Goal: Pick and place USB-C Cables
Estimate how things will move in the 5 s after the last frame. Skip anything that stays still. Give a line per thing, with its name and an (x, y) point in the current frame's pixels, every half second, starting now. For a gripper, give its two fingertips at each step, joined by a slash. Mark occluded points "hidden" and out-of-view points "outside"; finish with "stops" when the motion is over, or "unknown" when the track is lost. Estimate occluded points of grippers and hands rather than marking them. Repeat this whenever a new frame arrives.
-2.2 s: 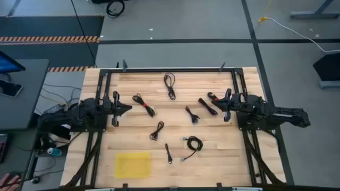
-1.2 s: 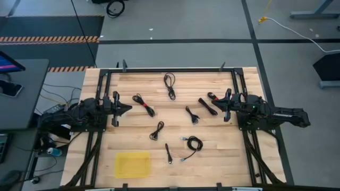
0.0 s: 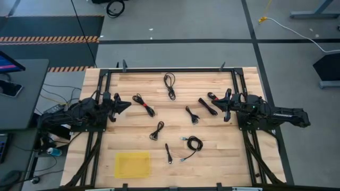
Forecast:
robot's left gripper: (132, 103)/(131, 104) (124, 98)/(124, 98) (121, 94)/(120, 94) (130, 88)/(130, 89) (140, 92)/(141, 93) (144, 96)/(147, 101) (146, 100)/(149, 106) (148, 108)/(147, 116) (153, 107)/(151, 114) (152, 106)/(150, 113) (154, 107)/(154, 110)
robot's right gripper: (211, 102)/(211, 101) (219, 90)/(219, 89) (233, 82)/(233, 81) (210, 81)/(210, 80) (203, 83)/(205, 80) (202, 82)/(204, 79) (203, 84)/(205, 81) (203, 85)/(204, 82) (200, 85)/(201, 83) stops

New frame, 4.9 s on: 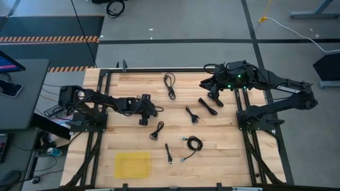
long black cable with red tie: (146, 106) (148, 109) (135, 126) hidden hidden hidden hidden hidden (129, 161) (135, 144) (147, 115)
robot's left gripper: (153, 107)/(153, 112) (155, 104)/(155, 105) (138, 132)/(138, 133) (137, 163)/(138, 165) (146, 161)/(146, 162) (143, 162)/(143, 163) (142, 167)/(142, 168) (141, 167)/(142, 169) (141, 161)/(141, 162) (145, 138)/(146, 139) (158, 109)/(158, 110)

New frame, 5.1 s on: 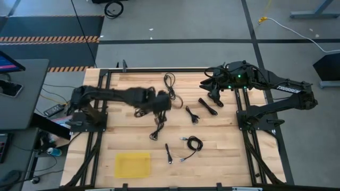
long black cable with red tie: (149, 110) (148, 110) (147, 114) (148, 115) (149, 116) (150, 117) stops
robot's left gripper: (161, 106)/(161, 107) (156, 105)/(157, 106) (154, 108)/(155, 109) (154, 109)/(156, 111) (154, 109)/(156, 111) (156, 121)/(159, 124) (153, 127)/(157, 131) (154, 132)/(158, 136) (151, 135)/(152, 136) (142, 148)/(142, 149) (129, 161)/(129, 163)

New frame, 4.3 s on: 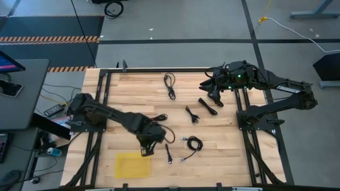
yellow plastic tray: (132, 165) (132, 165) (132, 165) (132, 163) (132, 161) (131, 159) stops
robot's left gripper: (147, 141)/(148, 143) (131, 161)/(132, 162) (127, 162)/(127, 164) (126, 164)/(126, 166) (129, 161)/(129, 165) (128, 150)/(130, 157) (147, 135)/(149, 142) (156, 100)/(159, 106) (146, 85)/(150, 91) (129, 67)/(135, 73) (123, 66)/(129, 72)
robot's right gripper: (199, 88)/(200, 85) (199, 88)/(200, 85) (199, 88)/(200, 84) (199, 87)/(200, 84) (199, 87)/(200, 84) (199, 87)/(200, 84) (199, 87)/(200, 84) (200, 102)/(200, 99) (198, 126)/(199, 123) (185, 138)/(186, 135) (181, 134)/(183, 130)

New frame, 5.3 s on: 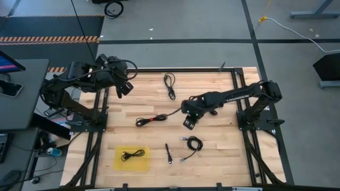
small black cable bundle: (193, 116) (193, 116) (193, 115) (193, 110) (198, 93) (201, 93) (203, 97) (204, 98) (202, 98) (200, 98) (199, 98)
robot's left gripper: (123, 67)/(129, 72) (123, 67)/(129, 72) (123, 67)/(129, 72) (123, 67)/(129, 72) (151, 72)/(155, 79) (193, 86)/(194, 93) (201, 88)/(201, 94) (200, 95)/(199, 101) (201, 93)/(200, 99) (202, 94)/(202, 95) (202, 93)/(202, 94)
robot's right gripper: (188, 121)/(191, 117) (189, 114)/(193, 109) (190, 120)/(193, 115) (189, 114)/(190, 114) (194, 92)/(194, 91) (199, 93)/(199, 92) (201, 98)/(200, 97) (205, 96)/(205, 94) (196, 100)/(196, 98) (196, 98)/(196, 97) (196, 102)/(196, 93)

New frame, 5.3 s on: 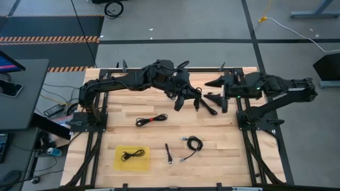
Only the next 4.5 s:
small black cable bundle: (198, 99) (166, 113) (148, 135) (130, 157) (133, 157) (133, 155) (136, 154) stops
robot's left gripper: (201, 95)/(201, 96) (168, 116)/(168, 117) (142, 144)/(142, 145) (133, 158)/(133, 159) (130, 158)/(130, 159) (137, 155)/(136, 156) (140, 153)/(139, 154) (141, 151)/(140, 154) (142, 150)/(142, 151) (141, 150)/(141, 150)
robot's right gripper: (204, 95)/(205, 84) (217, 85)/(219, 75) (216, 86)/(218, 76) (216, 87)/(217, 78) stops

